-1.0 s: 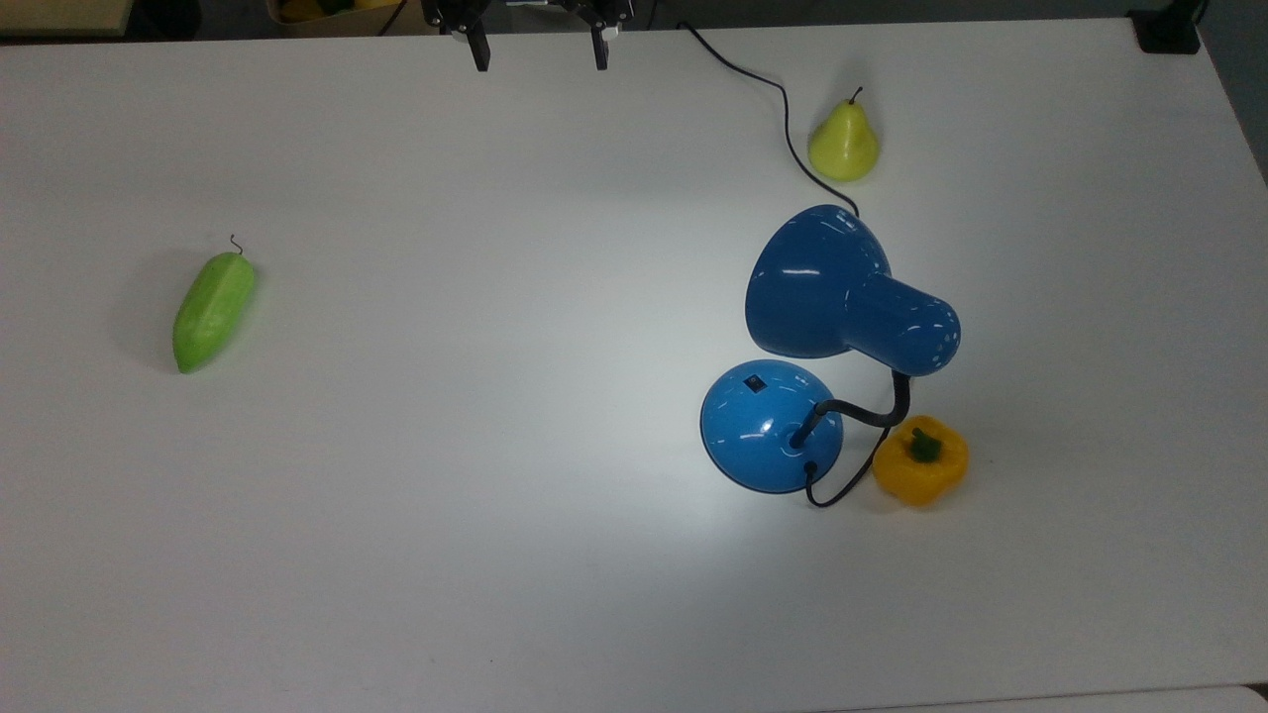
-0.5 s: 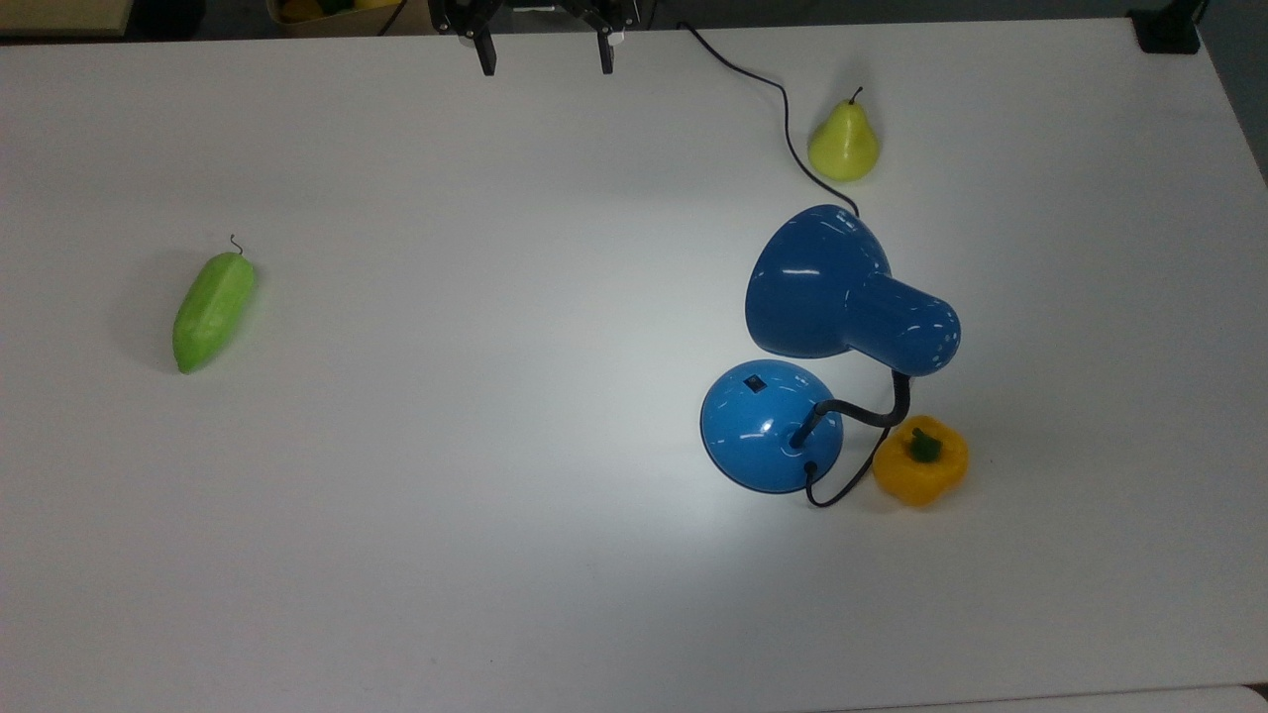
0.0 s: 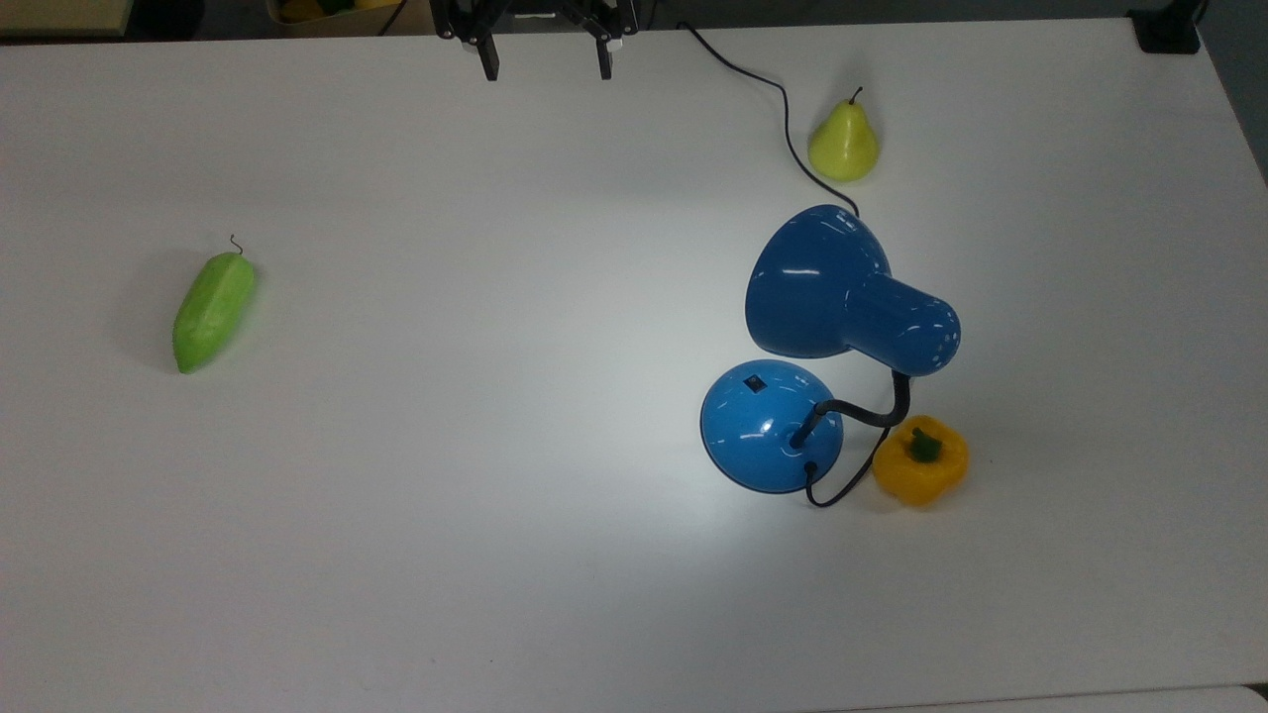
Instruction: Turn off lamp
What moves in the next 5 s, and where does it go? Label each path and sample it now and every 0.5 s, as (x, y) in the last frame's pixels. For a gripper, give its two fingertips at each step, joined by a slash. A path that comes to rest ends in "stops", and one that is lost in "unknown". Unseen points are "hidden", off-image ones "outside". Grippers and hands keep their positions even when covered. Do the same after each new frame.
gripper: (491, 69)/(596, 67) (532, 97)/(555, 96) (562, 108)/(563, 108) (630, 180)/(631, 180) (670, 238)/(670, 238) (720, 300)/(721, 300) (747, 342)/(748, 342) (755, 372)/(756, 371) (756, 386)/(757, 386) (767, 392)/(768, 392) (771, 397)/(772, 397)

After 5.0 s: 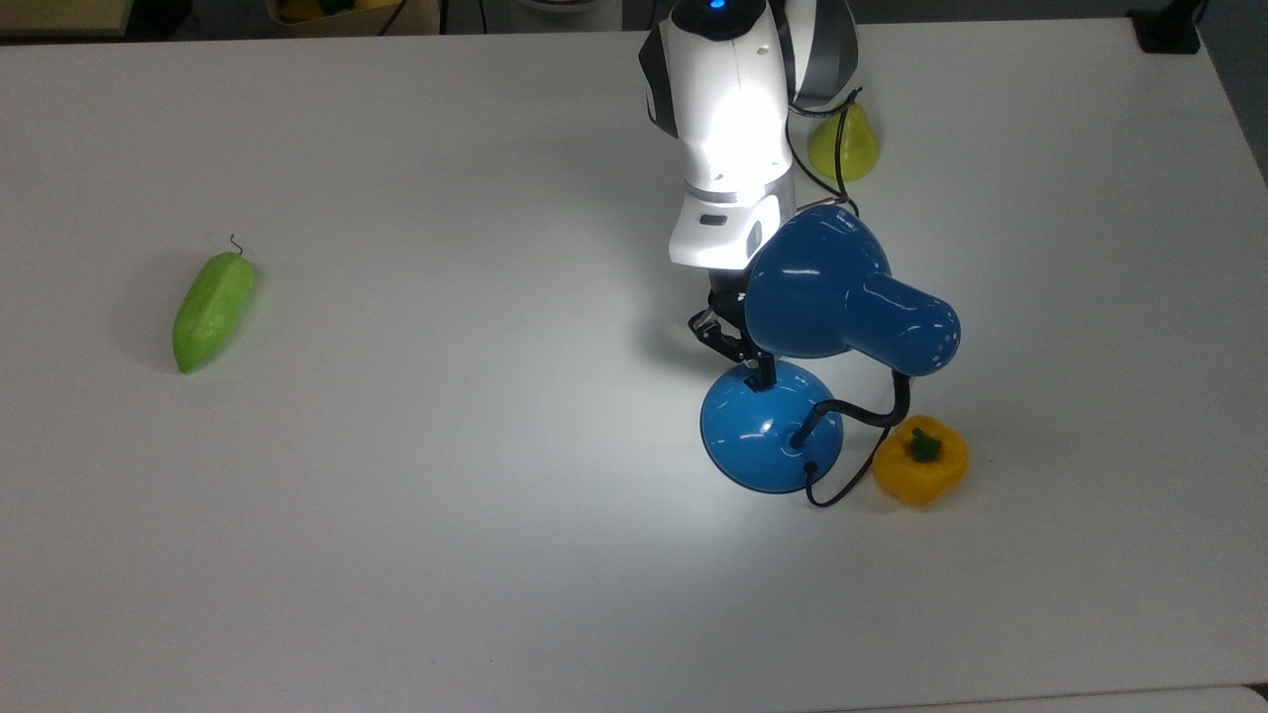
gripper: (771, 397)/(771, 397) (765, 400)/(766, 400) (765, 400)/(766, 400) (760, 399)/(761, 399) (738, 390)/(738, 390) (705, 338)/(712, 336) (630, 185)/(691, 167) (553, 34)/(653, 17) (473, 5)/outside (451, 26)/(562, 22) unknown

